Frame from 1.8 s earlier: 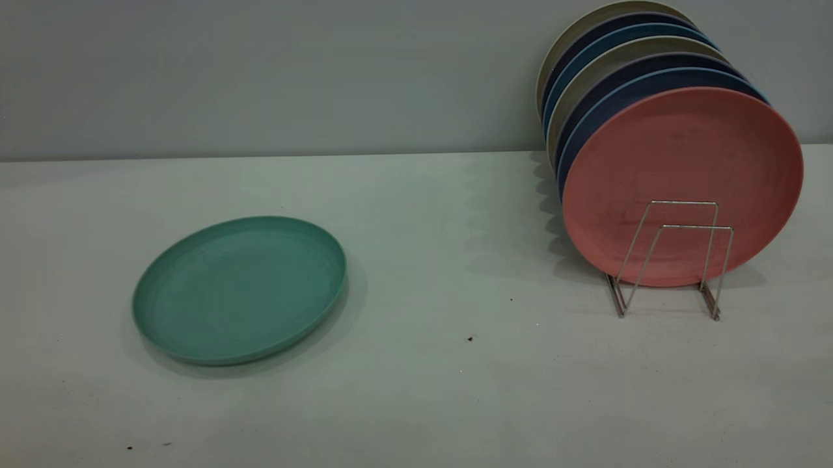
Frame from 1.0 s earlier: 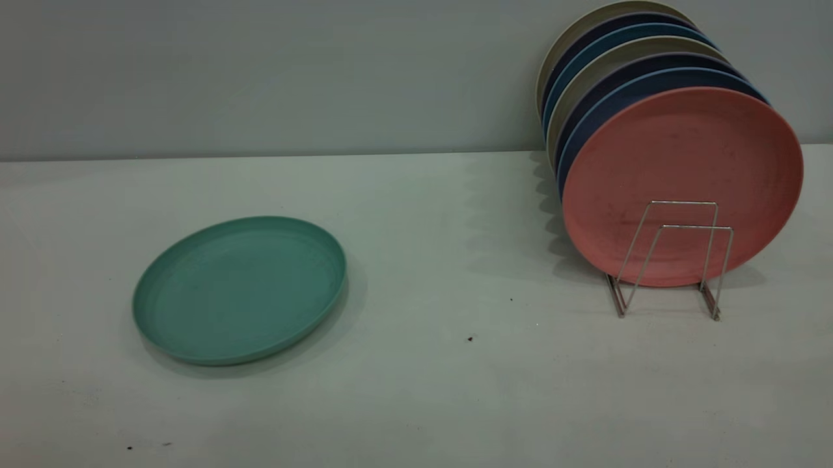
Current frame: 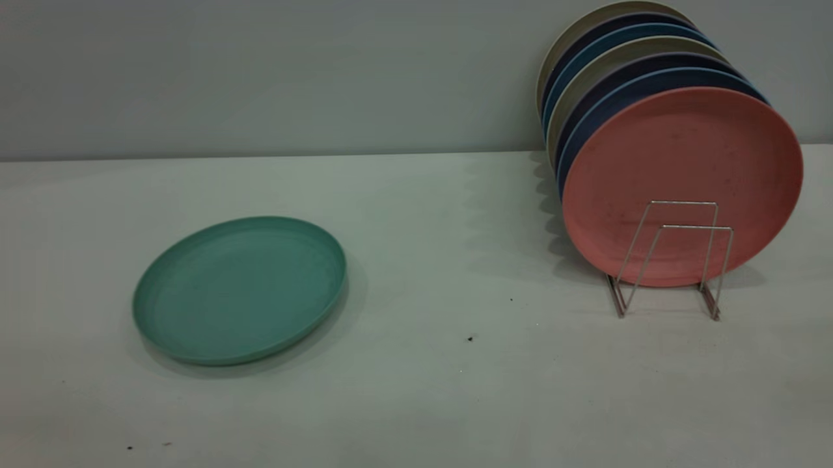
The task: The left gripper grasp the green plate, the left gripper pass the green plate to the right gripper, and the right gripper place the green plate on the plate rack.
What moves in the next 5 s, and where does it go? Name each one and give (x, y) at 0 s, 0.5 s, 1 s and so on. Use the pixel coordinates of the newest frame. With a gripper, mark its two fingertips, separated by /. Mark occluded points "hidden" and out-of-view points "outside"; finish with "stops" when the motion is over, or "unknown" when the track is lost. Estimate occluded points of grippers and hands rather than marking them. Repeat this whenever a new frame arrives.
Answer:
green plate: (239, 290) (239, 290) (239, 290) (239, 290) (241, 289) (243, 289) (240, 264) (311, 242) (428, 268) (461, 280) (479, 286)
robot's left gripper: outside outside (153, 264)/(194, 237) (77, 273)/(110, 237) (99, 321)/(128, 284) (142, 335)/(164, 304) (157, 314)/(158, 313) (203, 244)/(204, 243) (324, 267)/(326, 267) (378, 269)/(378, 268) (364, 278)/(365, 278)
robot's right gripper: outside outside outside outside outside outside outside (791, 121)/(827, 128) (664, 202)/(687, 211) (636, 246)/(657, 256) (637, 241)/(659, 252)

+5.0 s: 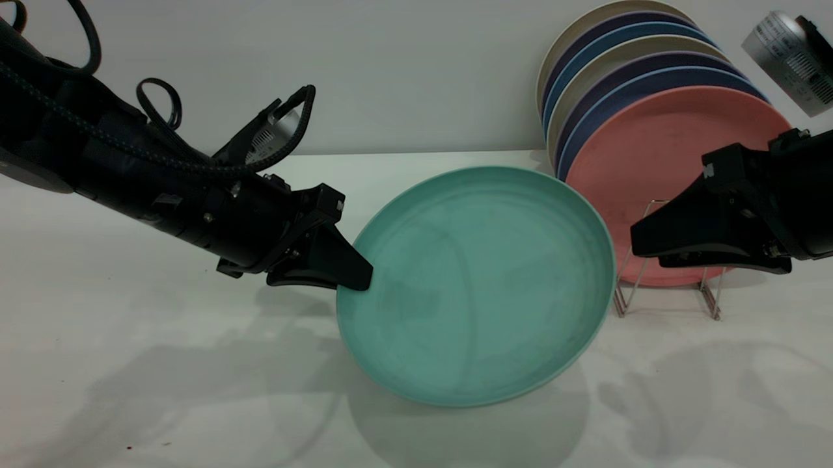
green plate: (476, 286) (510, 287) (544, 284) (570, 289) (601, 280) (663, 225) (706, 170) (719, 115) (712, 96) (704, 104) (704, 113)
robot's left gripper: (364, 278)/(366, 278) (384, 277)/(385, 276) (432, 274)/(433, 273) (421, 259)/(432, 252) (242, 245)/(275, 225) (94, 253)/(134, 233) (90, 251)/(131, 231) (88, 248)/(130, 229) stops
robot's right gripper: (637, 241)/(659, 252) (635, 239)/(656, 250) (637, 242)/(654, 251) (652, 254)/(657, 257) (645, 249)/(649, 249) (678, 173)/(678, 168) (716, 46)/(716, 39) (727, 5)/outside outside (703, 16)/(702, 10) (703, 31)/(702, 25)

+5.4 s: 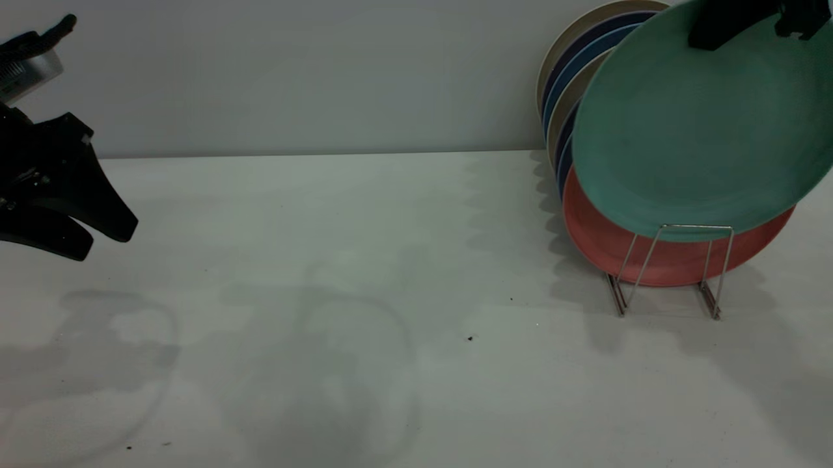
green plate: (704, 118) (684, 212) (703, 232) stops
robot's left gripper: (86, 244)/(129, 226) (86, 244)/(129, 226) (86, 244)/(129, 226) (6, 208)/(57, 198) outside outside outside outside outside outside outside
robot's right gripper: (702, 41)/(699, 29) (703, 57)/(698, 38) (708, 72)/(708, 54) (774, 56)/(803, 54) outside outside outside outside outside outside outside

